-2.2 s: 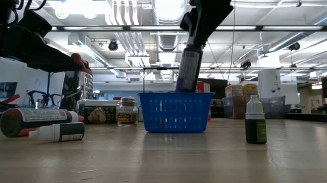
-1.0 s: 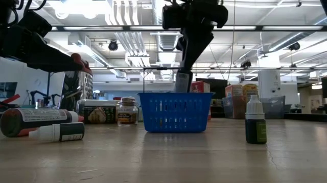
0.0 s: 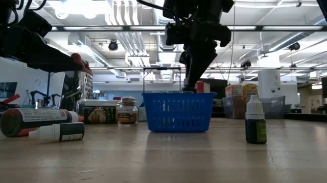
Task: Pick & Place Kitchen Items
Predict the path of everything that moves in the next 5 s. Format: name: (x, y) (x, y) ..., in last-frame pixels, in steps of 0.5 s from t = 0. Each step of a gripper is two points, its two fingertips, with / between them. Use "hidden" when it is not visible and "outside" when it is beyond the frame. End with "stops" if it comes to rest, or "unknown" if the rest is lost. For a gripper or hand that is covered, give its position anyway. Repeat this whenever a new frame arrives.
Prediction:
robot's right gripper: (192, 84)/(189, 86) (196, 80)/(192, 83) (207, 62)/(204, 66) (233, 52)/(231, 53) (261, 28)/(261, 28) outside outside outside outside outside outside

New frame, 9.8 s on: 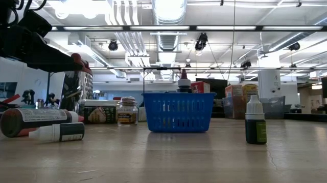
green-labelled oregano jar: hidden hidden hidden hidden hidden hidden (326, 51) (324, 44) (321, 46) (320, 46) (317, 45)
robot's left gripper: (80, 70)/(72, 68) (80, 70)/(77, 53) (79, 72)/(77, 52) (87, 54)/(82, 35) (101, 48)/(96, 33) (137, 32)/(136, 18) (189, 28)/(200, 12) (228, 30)/(254, 7) (258, 26)/outside (282, 27)/outside (290, 27)/outside
robot's right gripper: outside outside outside outside outside outside outside/(324, 97) outside/(314, 87) outside/(306, 87) outside/(305, 87) outside/(300, 87)

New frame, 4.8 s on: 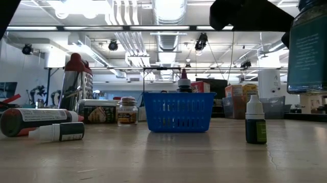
green-labelled oregano jar: (319, 46) (313, 45) (308, 44) (277, 42) (256, 23) (247, 23) (243, 25) (241, 26) (239, 28) (205, 23) hidden
robot's left gripper: (289, 29)/outside (287, 25)/outside (274, 28)/outside (259, 43)/(296, 25) (238, 28)/(262, 7) (239, 6)/outside (229, 23)/(252, 0) (228, 25)/(249, 6) (232, 22)/(245, 8) (210, 21)/(218, 10) outside
robot's right gripper: outside/(301, 87) outside/(301, 87) (325, 89)/(290, 88) (283, 83)/(260, 84) (253, 55)/(234, 61) (250, 58)/(231, 63) (248, 58)/(230, 63) (245, 58)/(229, 63) (245, 58)/(228, 64) (255, 65)/(231, 71) (266, 80)/(254, 81)

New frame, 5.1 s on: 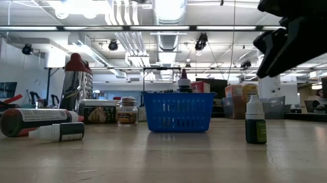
robot's right gripper: (267, 76)/(260, 77) (278, 75)/(277, 76) (285, 84)/(284, 85) (286, 84)/(283, 86) (287, 83)/(282, 86) (288, 82)/(281, 87) (289, 81)/(280, 88) (290, 81)/(280, 88) (289, 81)/(280, 88) (288, 83)/(282, 87) (286, 83)/(283, 86)

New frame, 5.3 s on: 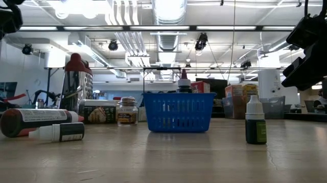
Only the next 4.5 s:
robot's left gripper: outside outside (117, 1)/outside (121, 2)/outside (119, 15)/(126, 5) (111, 31)/(118, 27) (103, 34)/(111, 32) stops
robot's right gripper: (285, 84)/(284, 85) (285, 83)/(283, 85) (287, 82)/(282, 86) (288, 81)/(281, 87) (284, 64)/(275, 74) (255, 40)/(251, 50) (229, 54)/(233, 57) (204, 58)/(210, 62) (196, 69)/(204, 70) (196, 79)/(204, 80)

